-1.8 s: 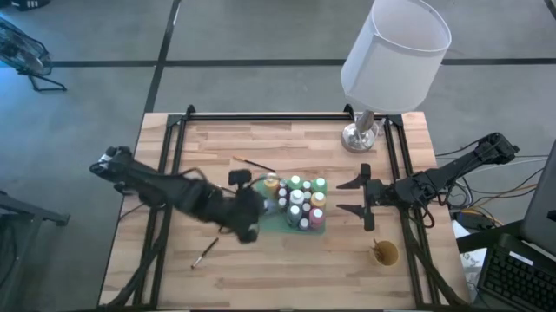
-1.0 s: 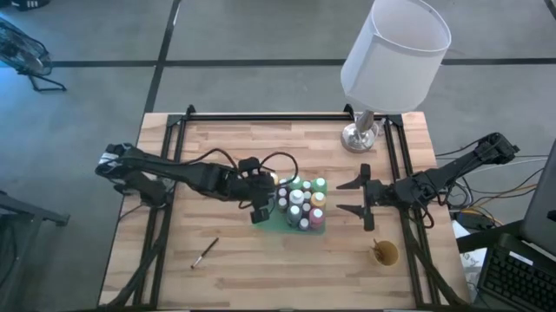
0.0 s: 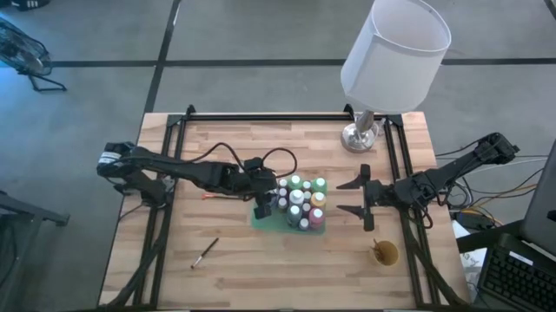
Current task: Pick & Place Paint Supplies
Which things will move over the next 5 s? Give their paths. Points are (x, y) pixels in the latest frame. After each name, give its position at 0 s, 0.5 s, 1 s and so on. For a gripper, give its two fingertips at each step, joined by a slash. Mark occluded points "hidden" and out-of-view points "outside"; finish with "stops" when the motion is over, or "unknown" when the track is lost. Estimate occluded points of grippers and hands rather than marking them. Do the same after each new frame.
robot's left gripper: (275, 184)/(277, 192) (275, 182)/(277, 194) (255, 173)/(256, 186) (235, 155)/(240, 168) (236, 155)/(241, 168) (236, 155)/(241, 168) (236, 155)/(241, 168) (236, 155)/(241, 168) (236, 155)/(241, 168) (237, 154)/(242, 167) (224, 145)/(229, 157)
robot's right gripper: (336, 206)/(336, 188) (336, 205)/(336, 189) (336, 206)/(336, 188) (336, 207)/(336, 187) (359, 198)/(359, 176) (381, 183)/(380, 164) (392, 175)/(389, 159) stops

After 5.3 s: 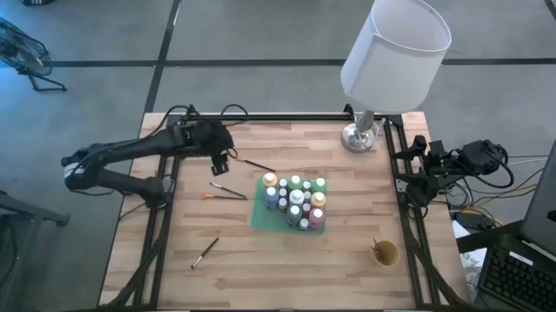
paintbrush with tan bristles: (255, 164) (255, 164) (255, 164) (255, 164) (255, 164) (255, 164) (255, 159) (251, 159) (249, 155) (252, 148) (256, 145)
robot's left gripper: (224, 140)/(228, 151) (229, 142)/(230, 153) (231, 148)/(232, 158) (232, 150)/(233, 160) (233, 152)/(234, 162) (236, 152)/(235, 159) (234, 155)/(234, 157) (231, 159)/(231, 159) (229, 158)/(229, 158) (231, 153)/(231, 153) (235, 155)/(235, 155)
robot's right gripper: (392, 176)/(389, 158) (392, 176)/(389, 157) (392, 175)/(389, 159) (392, 174)/(389, 160) (391, 173)/(389, 161) (392, 173)/(389, 160) (392, 174)/(389, 159) (392, 176)/(389, 158) (392, 177)/(389, 157) (394, 173)/(391, 156) (392, 161)/(393, 146)

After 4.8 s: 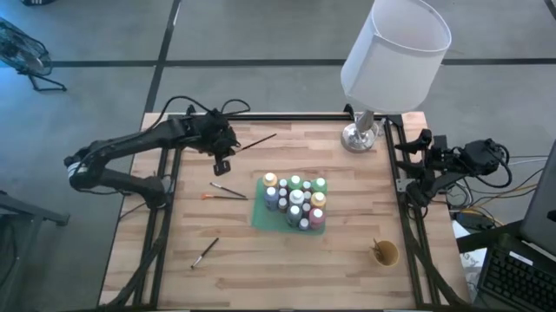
paintbrush with tan bristles: (255, 144) (257, 146) (260, 148) (269, 151) (286, 161) (289, 164) (294, 168) (300, 173) (306, 178) (308, 186) (325, 208)
robot's left gripper: (233, 152)/(233, 152) (236, 158)/(236, 158) (244, 163)/(244, 163) (256, 175)/(256, 175) (273, 187)/(273, 187) (276, 188)/(276, 188) (278, 196)/(278, 196) (287, 201)/(287, 201) (287, 201)/(287, 201) (284, 198)/(280, 201) (276, 175)/(274, 182)
robot's right gripper: (392, 162)/(392, 148) (395, 169)/(390, 155) (346, 196)/(346, 178) (315, 188)/(315, 178) (302, 187)/(299, 185) (292, 193)/(288, 192) (290, 191)/(285, 190) (290, 184)/(286, 182) (290, 181)/(290, 181) (290, 183)/(290, 183) (312, 208)/(312, 208)

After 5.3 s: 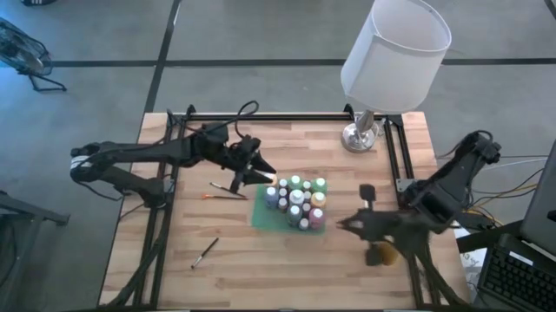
paintbrush with tan bristles: (347, 224) (374, 242) (377, 244) (378, 247) stops
robot's left gripper: (275, 172)/(273, 181) (276, 172)/(274, 181) (276, 171)/(274, 180) (276, 172)/(274, 180) (276, 172)/(274, 180) (276, 172)/(274, 180) (276, 171)/(274, 179) (235, 152)/(238, 163) (198, 156)/(202, 166) (193, 173)/(196, 182) (195, 181)/(198, 190)
robot's right gripper: (334, 223)/(334, 222) (370, 243)/(370, 242) (376, 244)/(376, 243) (378, 247)/(378, 246) (378, 246)/(377, 245) (376, 248)/(375, 247) (381, 255)/(378, 244) (393, 237)/(390, 223) (389, 218)/(387, 207) (390, 216)/(387, 203) (390, 217)/(387, 202)

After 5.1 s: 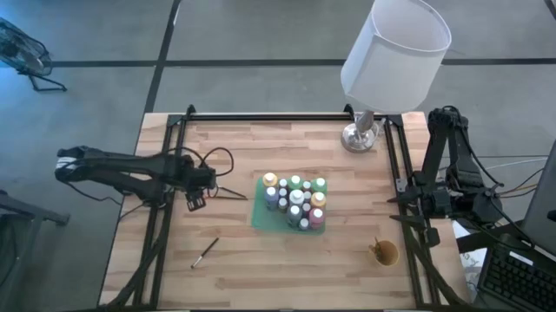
paintbrush with orange bristles: (224, 197) (224, 197) (224, 197) (224, 197) (224, 197) (224, 198) (227, 198) (222, 192) (230, 188) (250, 203) (269, 212)
robot's left gripper: (195, 181)/(198, 190) (197, 189)/(200, 197) (201, 189)/(203, 198) (200, 188)/(202, 197) (201, 190)/(203, 198) (202, 193)/(202, 194) (204, 198)/(204, 198) (197, 197)/(197, 197) (206, 186)/(206, 186) (240, 178)/(240, 178) (280, 179)/(280, 179)

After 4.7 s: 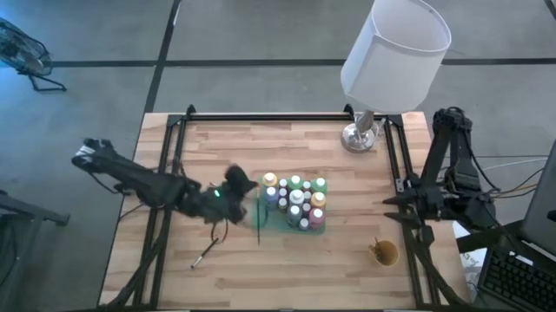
paintbrush with orange bristles: (258, 214) (276, 211) (295, 209) (306, 207) (307, 208) (307, 208) (307, 208) (307, 208) (305, 209) (307, 211) (328, 214)
robot's left gripper: (255, 182)/(255, 182) (294, 181)/(294, 181) (308, 192)/(308, 192) (310, 193)/(310, 193) (310, 193)/(310, 193) (310, 193)/(310, 193) (310, 194)/(310, 194) (310, 194)/(310, 194) (310, 196)/(309, 195) (299, 179)/(297, 179) (257, 155)/(262, 164)
robot's right gripper: (385, 214)/(383, 204) (376, 218)/(374, 207) (363, 219)/(361, 208) (335, 213)/(335, 199) (321, 206)/(321, 193) (313, 209)/(312, 194) (307, 207)/(305, 193) (305, 201)/(304, 190) (305, 199)/(305, 199) (310, 203)/(310, 202) (330, 207)/(330, 206)

